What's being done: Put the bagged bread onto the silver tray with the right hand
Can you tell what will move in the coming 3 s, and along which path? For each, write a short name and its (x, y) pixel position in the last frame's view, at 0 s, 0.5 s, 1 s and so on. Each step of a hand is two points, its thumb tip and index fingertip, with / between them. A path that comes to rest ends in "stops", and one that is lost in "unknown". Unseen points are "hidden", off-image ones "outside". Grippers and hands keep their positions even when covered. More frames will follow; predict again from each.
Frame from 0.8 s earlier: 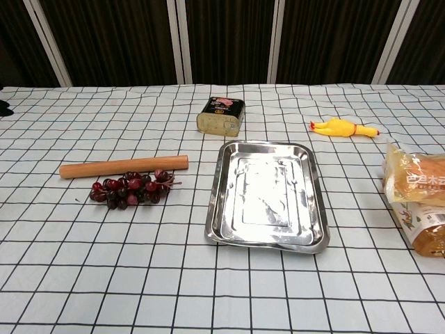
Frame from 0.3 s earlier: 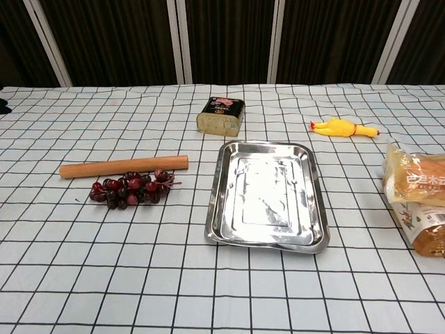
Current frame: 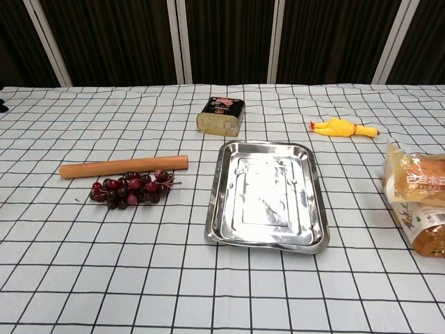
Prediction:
bagged bread: (428, 178) (418, 174) (372, 170) (308, 163) (287, 167) (291, 176) (291, 176)
right robot hand: outside (414, 189)/(408, 148) (364, 182)/(356, 143) (298, 172)/(290, 137) (284, 164)/(273, 114) (296, 158)/(279, 83) outside

